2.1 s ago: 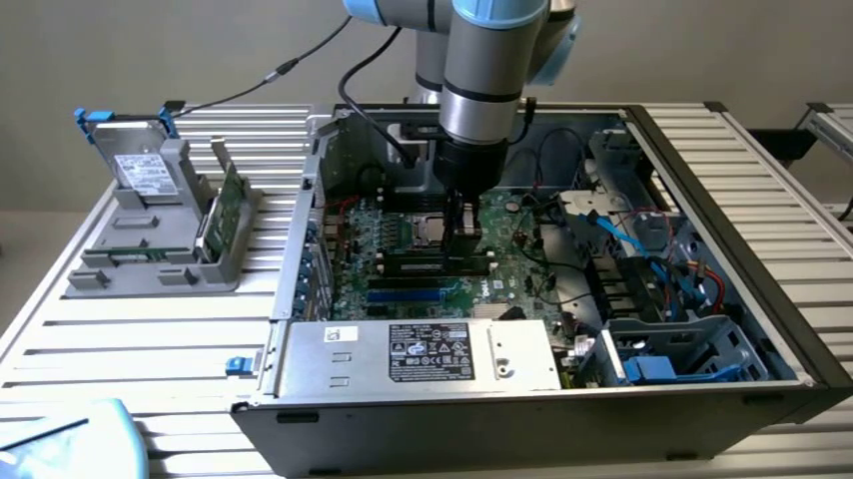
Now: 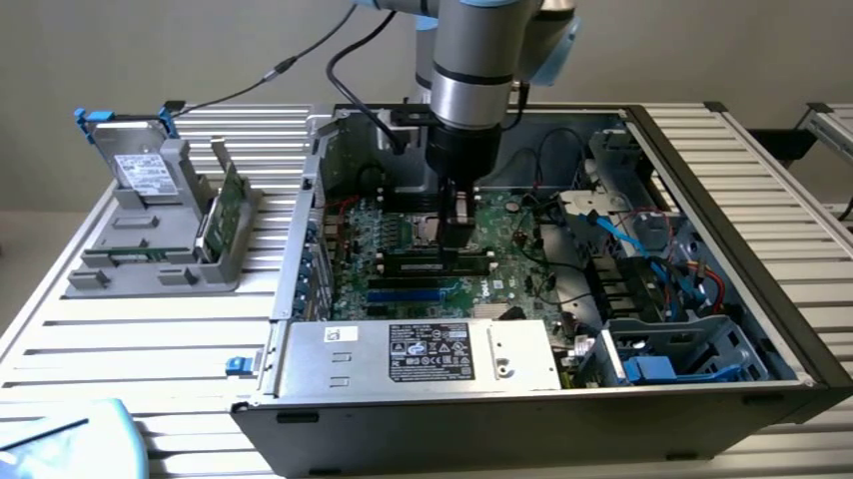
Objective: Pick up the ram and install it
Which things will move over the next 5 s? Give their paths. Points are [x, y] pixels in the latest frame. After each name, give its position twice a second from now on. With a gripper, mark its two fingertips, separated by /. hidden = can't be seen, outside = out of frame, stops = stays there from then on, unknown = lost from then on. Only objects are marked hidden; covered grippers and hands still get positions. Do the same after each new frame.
gripper: [444, 243]/[447, 259] [443, 241]/[445, 257] [443, 240]/[445, 257] [443, 240]/[445, 257] [443, 240]/[445, 257] [443, 242]/[445, 255] [444, 248]/[444, 249] [444, 248]/[444, 249] [450, 248]/[450, 248] [458, 248]/[458, 248] [462, 248]/[462, 248]

